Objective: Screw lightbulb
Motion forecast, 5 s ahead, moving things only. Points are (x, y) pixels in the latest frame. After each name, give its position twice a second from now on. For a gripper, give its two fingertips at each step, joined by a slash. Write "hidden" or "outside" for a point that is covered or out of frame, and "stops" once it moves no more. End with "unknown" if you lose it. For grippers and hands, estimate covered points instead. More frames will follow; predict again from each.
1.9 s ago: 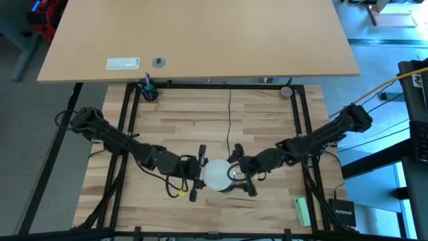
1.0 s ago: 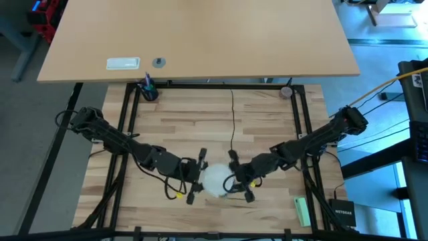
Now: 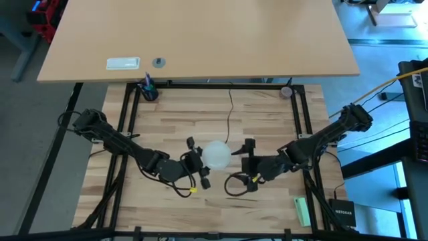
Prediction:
white light bulb: (216, 155) (215, 158) (214, 160) (213, 163) (213, 161) (213, 160) (213, 161) (215, 162) (217, 159) (217, 159) (218, 168)
round bulb socket with cord: (218, 159) (216, 162) (215, 165) (213, 168) (213, 168) (213, 169) (213, 169) (215, 169) (217, 168) (217, 168) (220, 179)
robot's left gripper: (220, 151)/(222, 158) (215, 152)/(218, 159) (214, 158)/(217, 164) (211, 163)/(214, 172) (202, 164)/(204, 173) (204, 165)/(207, 174) (208, 162)/(210, 171) (216, 160)/(218, 169) (217, 158)/(219, 164) (217, 159)/(219, 165) (220, 170)/(220, 177)
robot's right gripper: (230, 174)/(230, 155) (228, 172)/(230, 155) (228, 170)/(230, 153) (228, 171)/(230, 154) (228, 170)/(230, 153) (228, 172)/(230, 155) (228, 171)/(229, 154) (227, 170)/(229, 153) (228, 171)/(229, 154) (229, 172)/(231, 155) (225, 186)/(222, 168)

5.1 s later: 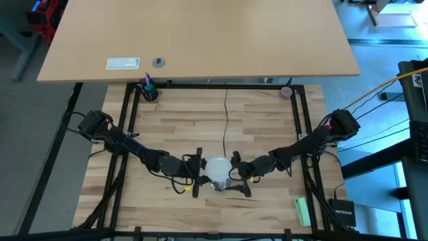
white light bulb: (218, 170) (219, 172) (215, 153) (217, 159) (215, 169) (211, 172) (212, 180) (201, 175) (204, 172) (204, 170) (205, 168)
round bulb socket with cord: (221, 181) (220, 183) (221, 161) (222, 166) (222, 178) (213, 188) (200, 180) (203, 172) (205, 176) stops
robot's left gripper: (220, 172)/(220, 179) (220, 173)/(220, 180) (218, 158)/(220, 164) (219, 160)/(221, 166) (218, 167)/(218, 174) (214, 175)/(210, 181) (211, 175)/(207, 179) (215, 157)/(215, 160) (213, 145)/(213, 153) (200, 138)/(201, 149) (194, 163)/(195, 174)
robot's right gripper: (223, 188)/(220, 171) (217, 185)/(215, 176) (218, 159)/(221, 151) (218, 170)/(220, 156) (232, 178)/(231, 161) (234, 187)/(229, 169) (220, 185)/(216, 167) (209, 168)/(211, 153) (217, 163)/(219, 148) (235, 159)/(236, 144) (237, 173)/(237, 158)

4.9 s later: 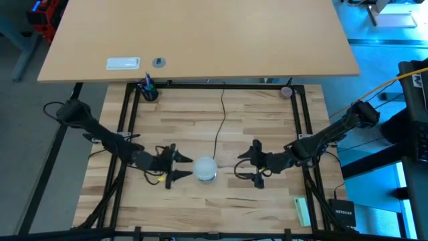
white light bulb: (205, 168) (206, 167) (211, 165) (211, 166) (212, 165) (211, 165) (211, 166) (209, 166) (210, 164) (210, 163) (209, 144)
round bulb socket with cord: (206, 175) (207, 174) (211, 173) (211, 173) (211, 172) (209, 173) (206, 174) (203, 174) (205, 173) (207, 172) (212, 155)
robot's left gripper: (194, 161)/(193, 172) (203, 169)/(204, 180) (209, 161)/(211, 172) (217, 163)/(218, 175) (219, 163)/(219, 171) (218, 160)/(218, 167) (218, 164)/(215, 172) (217, 168)/(214, 175) (218, 165)/(215, 173) (219, 163)/(217, 171) (218, 142)/(220, 149)
robot's right gripper: (237, 173)/(238, 157) (237, 171)/(238, 156) (237, 171)/(238, 156) (237, 170)/(238, 155) (237, 170)/(238, 155) (236, 170)/(237, 155) (227, 178)/(222, 161) (212, 182)/(208, 167) (207, 178)/(204, 164) (206, 174)/(204, 165) (211, 149)/(214, 141)

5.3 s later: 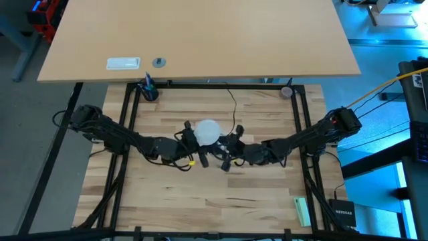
white light bulb: (208, 133) (207, 146) (206, 159) (208, 146) (209, 139) (212, 158) (214, 165) (215, 143) (216, 151) (217, 161) (217, 159)
round bulb socket with cord: (215, 145) (214, 158) (215, 174) (217, 158) (219, 146) (222, 168) (223, 178) (224, 153) (223, 159) (223, 169) (225, 167)
robot's left gripper: (217, 134)/(219, 140) (218, 146)/(219, 153) (219, 161)/(217, 169) (219, 154)/(219, 161) (219, 137)/(223, 143) (224, 157)/(224, 165) (226, 169)/(224, 177) (225, 144)/(228, 151) (224, 146)/(227, 153) (229, 166)/(228, 174) (229, 161)/(228, 169)
robot's right gripper: (212, 143)/(215, 136) (223, 166)/(221, 146) (214, 182)/(208, 165) (209, 166)/(208, 157) (212, 141)/(216, 133) (222, 179)/(217, 157) (219, 185)/(213, 172) (217, 148)/(220, 140) (218, 158)/(220, 144) (224, 183)/(219, 165) (218, 169)/(217, 160)

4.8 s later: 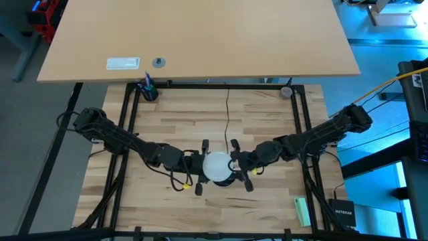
white light bulb: (218, 167) (216, 143) (217, 157) (216, 182) (218, 172) (218, 150) (217, 160) (214, 176) (215, 152) (214, 154) (215, 178)
round bulb socket with cord: (224, 175) (226, 150) (224, 164) (225, 190) (225, 181) (225, 158) (223, 167) (223, 184) (224, 157) (224, 159) (226, 181)
robot's left gripper: (229, 167)/(228, 175) (226, 142)/(229, 148) (226, 151)/(229, 159) (228, 184)/(225, 192) (229, 179)/(227, 187) (227, 144)/(230, 151) (227, 171)/(226, 180) (226, 176)/(225, 185) (225, 153)/(227, 160) (223, 147)/(227, 154) (228, 182)/(225, 190)
robot's right gripper: (220, 177)/(217, 168) (219, 146)/(223, 138) (223, 166)/(223, 148) (228, 195)/(218, 179) (220, 190)/(216, 181) (221, 149)/(224, 141) (229, 177)/(225, 157) (220, 196)/(214, 180) (216, 161)/(218, 152) (217, 156)/(220, 146) (227, 190)/(220, 170)

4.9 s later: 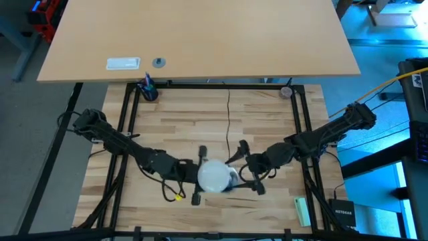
white light bulb: (215, 176) (215, 183) (216, 147) (217, 157) (216, 164) (212, 167) (209, 168) (206, 169) stops
round bulb socket with cord: (226, 179) (225, 187) (227, 151) (220, 160) (213, 169) (208, 174) stops
robot's left gripper: (227, 175)/(226, 183) (228, 182)/(225, 190) (226, 145)/(229, 152) (224, 148)/(228, 155) (220, 161)/(223, 168) (214, 164)/(217, 173) (204, 172)/(206, 183) (195, 167)/(196, 179) (198, 165)/(198, 178) (206, 159)/(204, 173) (206, 159)/(204, 172)
robot's right gripper: (231, 186)/(225, 164) (220, 194)/(215, 184) (218, 149)/(222, 141) (221, 164)/(224, 150) (232, 176)/(234, 159) (228, 173)/(230, 158) (228, 174)/(229, 159) (228, 174)/(229, 159) (228, 174)/(229, 159) (221, 180)/(221, 166) (211, 177)/(211, 164)

